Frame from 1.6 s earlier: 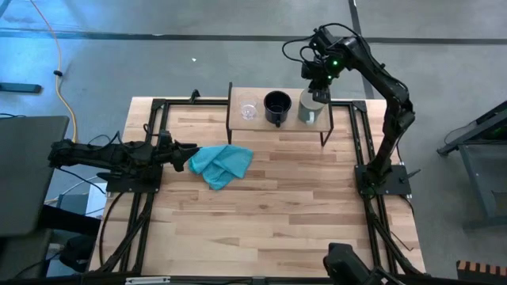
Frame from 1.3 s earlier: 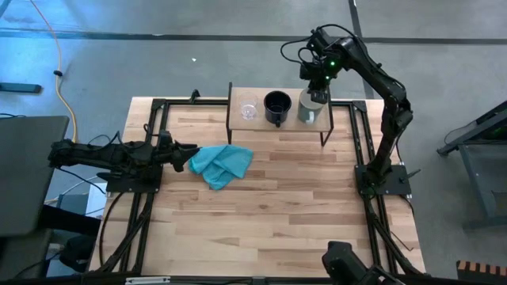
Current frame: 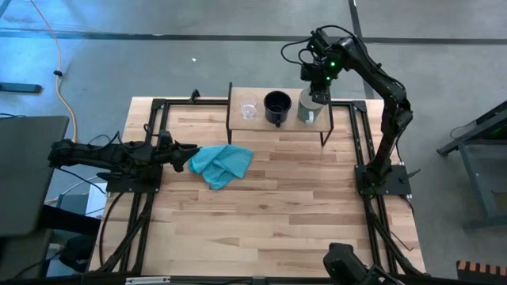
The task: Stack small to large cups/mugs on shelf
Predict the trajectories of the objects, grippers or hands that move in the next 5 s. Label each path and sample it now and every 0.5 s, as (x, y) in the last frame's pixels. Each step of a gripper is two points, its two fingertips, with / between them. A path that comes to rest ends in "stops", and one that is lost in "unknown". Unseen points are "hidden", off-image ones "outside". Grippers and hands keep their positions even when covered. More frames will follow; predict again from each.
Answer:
robot's right gripper: (309, 96)/(309, 91) (309, 91)/(310, 86) (308, 87)/(309, 82) (306, 83)/(307, 77) (311, 80)/(314, 75) (320, 82)/(322, 77) (335, 90)/(335, 83) (348, 102)/(347, 95) (360, 103)/(359, 95) (369, 102)/(369, 95) (369, 101)/(368, 93)

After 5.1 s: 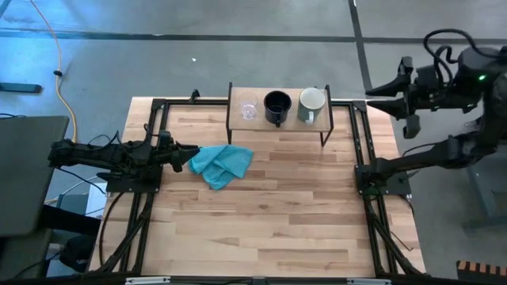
robot's left gripper: (199, 147)/(200, 150) (199, 148)/(201, 151) (199, 146)/(200, 149) (204, 150)/(206, 153) (210, 151)/(210, 155) (210, 149)/(210, 153) (210, 155)/(211, 159) (210, 155)/(208, 162) (206, 151)/(205, 158) (201, 149)/(201, 156) (198, 145)/(198, 152)
robot's right gripper: (367, 102)/(366, 94) (374, 115)/(374, 108) (355, 138)/(353, 131) (333, 152)/(331, 145) (326, 163)/(324, 157) (327, 160)/(325, 154) (324, 165)/(322, 160) (326, 166)/(324, 159) (329, 166)/(327, 159) (342, 160)/(340, 154) (336, 160)/(334, 153)

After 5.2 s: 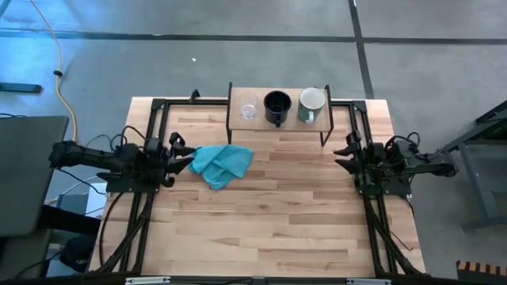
robot's left gripper: (195, 150)/(193, 158) (193, 146)/(192, 154) (188, 144)/(187, 152) (187, 143)/(186, 152) (181, 140)/(180, 149) (175, 139)/(174, 148) stops

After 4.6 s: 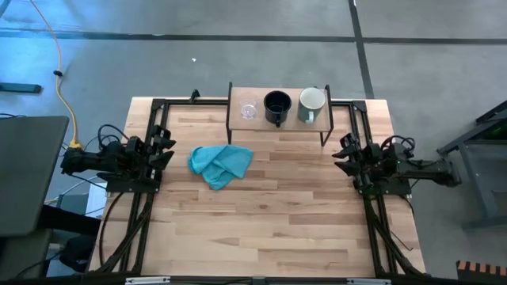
robot's left gripper: (175, 142)/(173, 151) (175, 143)/(173, 152) (176, 144)/(174, 153) (176, 145)/(174, 154) (178, 146)/(175, 155) (182, 149)/(180, 158) (188, 155)/(187, 165) (195, 157)/(194, 166) (198, 161)/(198, 170) stops
robot's right gripper: (334, 162)/(332, 156) (331, 162)/(330, 156) (323, 165)/(322, 159) (319, 168)/(318, 163) stops

